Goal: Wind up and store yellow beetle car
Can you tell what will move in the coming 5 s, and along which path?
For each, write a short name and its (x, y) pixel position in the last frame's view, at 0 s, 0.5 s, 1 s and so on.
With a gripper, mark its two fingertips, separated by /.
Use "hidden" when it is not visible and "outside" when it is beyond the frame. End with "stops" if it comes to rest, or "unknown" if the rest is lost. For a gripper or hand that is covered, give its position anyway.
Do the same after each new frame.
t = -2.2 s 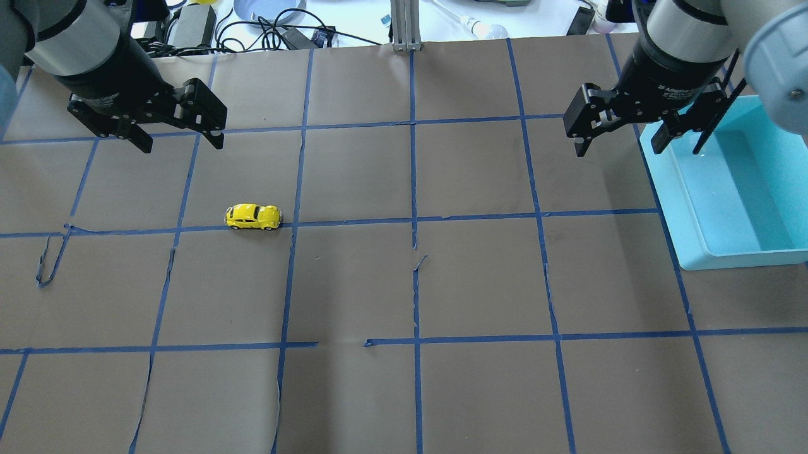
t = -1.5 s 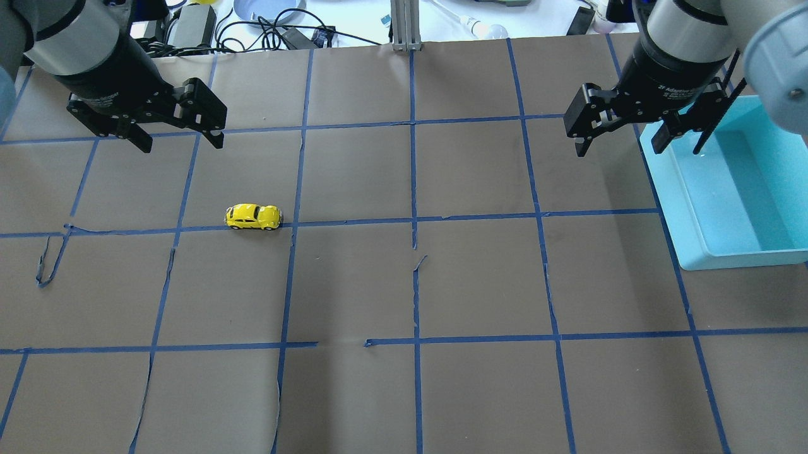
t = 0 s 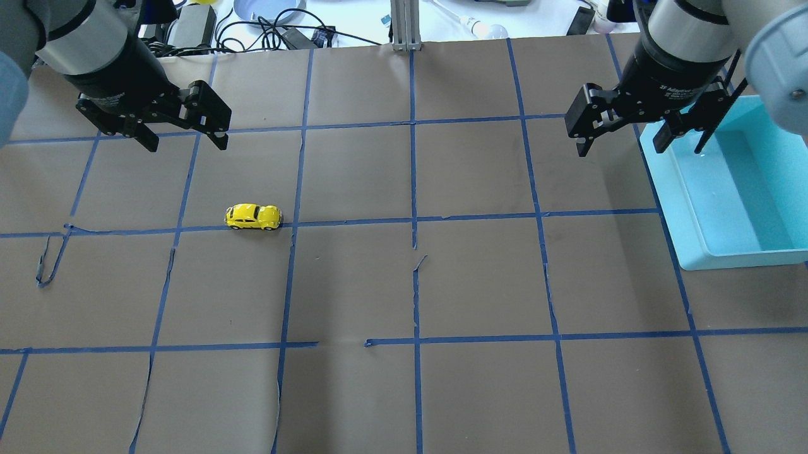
yellow beetle toy car: (254, 217) (254, 217) (254, 217) (254, 217) (254, 217) (254, 217) (254, 217) (254, 217) (253, 216) (249, 216) (232, 216)
robot's left gripper: (159, 147)/(223, 144) (158, 147)/(222, 145) (157, 147)/(221, 146) (179, 134)/(228, 154) (210, 163)/(220, 203) (234, 183)/(231, 224) (246, 187)/(240, 225) (249, 196)/(243, 232) (252, 202)/(248, 231) (250, 206)/(247, 224) (230, 207)/(227, 225)

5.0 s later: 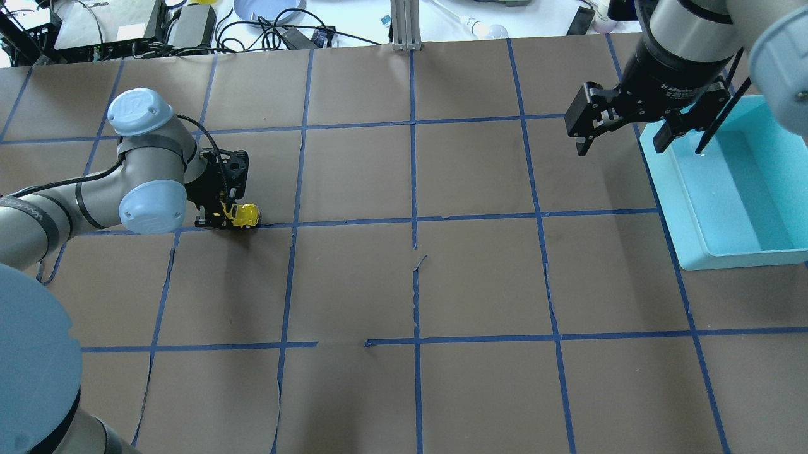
yellow beetle toy car: (234, 216) (213, 218) (199, 219) (204, 219) (222, 219) (245, 218) (388, 216) (531, 213) (603, 212) (619, 212) (630, 212)
robot's left gripper: (232, 207)/(229, 225) (212, 209)/(209, 227) (200, 211)/(196, 229) (192, 212)/(189, 230) (191, 207)/(187, 229) (190, 199)/(185, 230) (196, 189)/(193, 221) (236, 148)/(242, 179) (243, 119)/(271, 144) (210, 121)/(261, 131) (187, 151)/(246, 148)
robot's right gripper: (583, 150)/(654, 147) (583, 150)/(654, 147) (583, 150)/(654, 147) (583, 150)/(654, 147) (583, 151)/(654, 147) (583, 151)/(653, 147) (583, 151)/(653, 147) (583, 151)/(654, 147) (584, 151)/(655, 147) (585, 152)/(655, 147) (589, 157)/(643, 131)

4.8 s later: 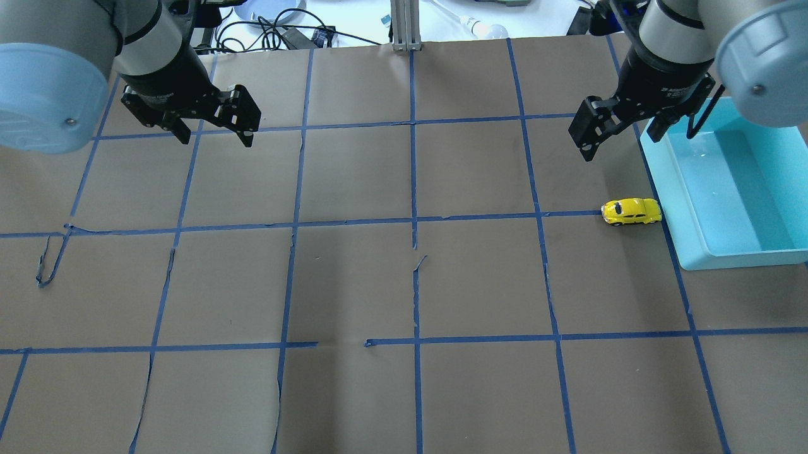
yellow beetle toy car: (630, 212) (630, 212) (630, 212) (630, 212) (631, 206) (632, 200) (632, 193) (631, 150) (705, 124) (741, 156) (722, 184)
robot's left gripper: (191, 139)/(249, 141) (177, 152)/(238, 145) (168, 147)/(232, 139) (164, 142)/(230, 134) (163, 140)/(230, 132) (162, 135)/(229, 127) (160, 134)/(228, 125) (167, 136)/(233, 126) stops
robot's right gripper: (588, 155)/(650, 138) (615, 166)/(648, 131) (645, 180)/(655, 141) (636, 206)/(640, 168) (630, 221)/(634, 185) (628, 224)/(630, 201) (630, 205)/(633, 187) (623, 156)/(626, 137) (706, 134)/(705, 114) (744, 163)/(738, 144) (724, 191)/(720, 173)

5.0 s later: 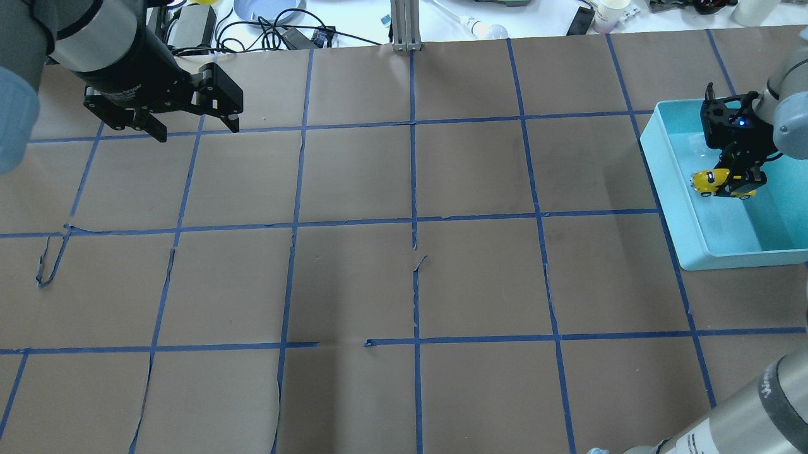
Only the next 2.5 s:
yellow beetle toy car: (723, 183) (712, 200) stops
robot's right gripper: (724, 190)/(721, 172) (733, 190)/(728, 153) (755, 170)/(773, 131) (744, 144)/(794, 119) (650, 118)/(718, 114) (582, 123)/(652, 122)

